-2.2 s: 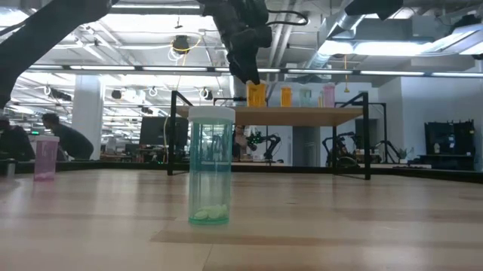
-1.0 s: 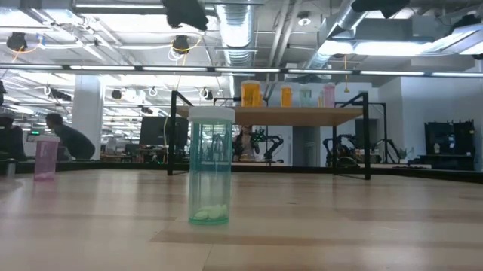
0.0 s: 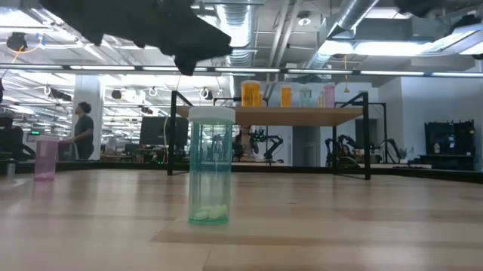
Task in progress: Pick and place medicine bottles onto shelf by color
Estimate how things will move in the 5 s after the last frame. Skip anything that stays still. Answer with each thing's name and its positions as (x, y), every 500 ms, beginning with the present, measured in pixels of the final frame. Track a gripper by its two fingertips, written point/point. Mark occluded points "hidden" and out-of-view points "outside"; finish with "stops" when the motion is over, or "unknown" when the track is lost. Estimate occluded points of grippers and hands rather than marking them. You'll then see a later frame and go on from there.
robot's left gripper: (233, 50)/(231, 42) (244, 60)/(243, 52) (244, 61)/(243, 52) (242, 52)/(240, 42) (239, 43)/(235, 31) (239, 43)/(235, 31) (239, 44)/(235, 32) (239, 44)/(235, 32) (238, 44)/(235, 32) stops
robot's right gripper: outside/(400, 13) outside outside outside outside outside outside outside outside outside outside

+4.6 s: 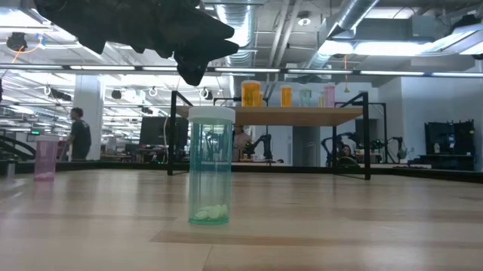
wide orange pill bottle: hidden hidden hidden hidden (447, 110) (341, 115) (302, 128) (298, 136) (296, 130) (295, 127) (297, 125)
robot's left gripper: (238, 48)/(234, 36) (238, 48)/(234, 36) (238, 48)/(234, 36) (238, 48)/(234, 36) (238, 40)/(233, 29) (246, 35)/(238, 5) (256, 75)/(254, 46) (295, 110)/(299, 83) (295, 117)/(299, 94) (296, 111)/(296, 93) (295, 109)/(295, 97)
robot's right gripper: outside outside outside outside (463, 84)/(439, 104) (350, 92)/(349, 109) (306, 110)/(308, 124) (302, 112)/(304, 126) (301, 105)/(302, 122) stops

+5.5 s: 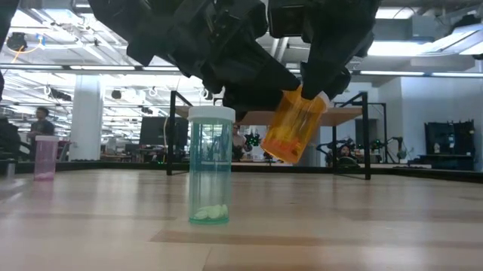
wide orange pill bottle: (295, 123) (294, 117) (293, 112) (288, 112) (283, 112) (322, 123) (353, 136) (366, 149) (370, 157) (392, 162) (395, 163)
robot's left gripper: (297, 108)/(297, 91) (299, 106)/(299, 87) (301, 96)/(300, 82) (297, 107)/(295, 88) (277, 140)/(274, 120) (272, 147)/(270, 130) (273, 146)/(271, 129) (273, 146)/(271, 128) (273, 145)/(271, 128) (273, 145)/(272, 127) (276, 142)/(274, 123)
robot's right gripper: (300, 99)/(299, 117) (296, 92)/(295, 112) (299, 92)/(298, 112) (297, 92)/(296, 112) (295, 91)/(295, 110) (331, 114)/(329, 127) (361, 111)/(357, 121) (382, 141)/(376, 145) (381, 143)/(374, 147) (399, 136)/(388, 146) (390, 126)/(380, 144)

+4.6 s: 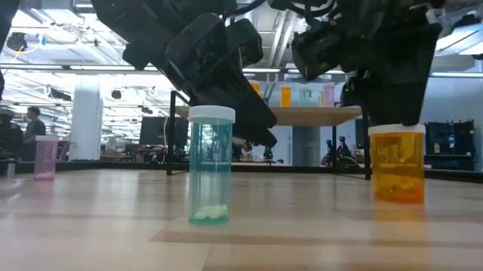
wide orange pill bottle: (398, 163) (395, 163) (395, 163) (395, 163) (395, 163) (396, 163) (397, 163) (348, 104) (284, 32) (236, 33) (222, 56)
robot's left gripper: (274, 144)/(272, 126) (277, 140)/(276, 122) (314, 77)/(315, 45) (378, 100)/(396, 77) (378, 143)/(400, 134) (387, 139)/(411, 130) (392, 137)/(407, 131) (372, 109)/(384, 99) (292, 22)/(295, 11) (234, 16)/(238, 10) (220, 43)/(225, 38)
robot's right gripper: (406, 130)/(391, 145) (396, 119)/(386, 137) (354, 34)/(346, 49) outside outside outside outside outside outside stops

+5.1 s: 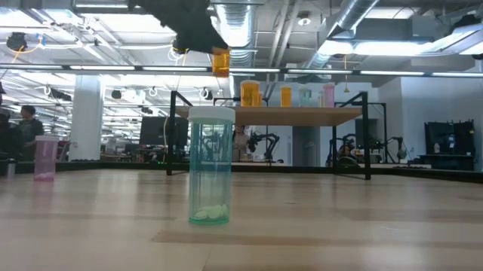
wide orange pill bottle: (220, 61) (217, 81) (214, 100) stops
robot's left gripper: (221, 50)/(226, 45) (207, 74)/(214, 70) (212, 94)/(219, 91) (208, 98)/(217, 93) (202, 75)/(213, 68) (161, 53)/(163, 41) (111, 55)/(96, 34) (106, 92)/(108, 78) (64, 121)/(69, 116) (51, 124)/(54, 120) (45, 140)/(48, 137)

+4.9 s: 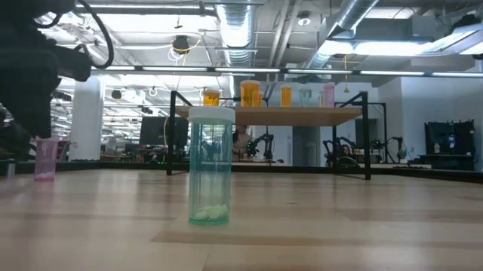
pink pill bottle: (46, 158) (46, 158) (46, 158) (53, 162) (64, 169) (63, 170) (60, 170) (68, 164) (78, 156) (138, 85) (203, 35)
robot's left gripper: (40, 141)/(44, 138) (48, 140)/(51, 136) (48, 139)/(50, 137) (52, 138)/(52, 137) (99, 85)/(99, 81) (70, 128)/(62, 128) (66, 161)/(37, 170) (67, 170)/(38, 177) (71, 169)/(60, 173) (139, 98)/(132, 96) (210, 33)/(212, 30)

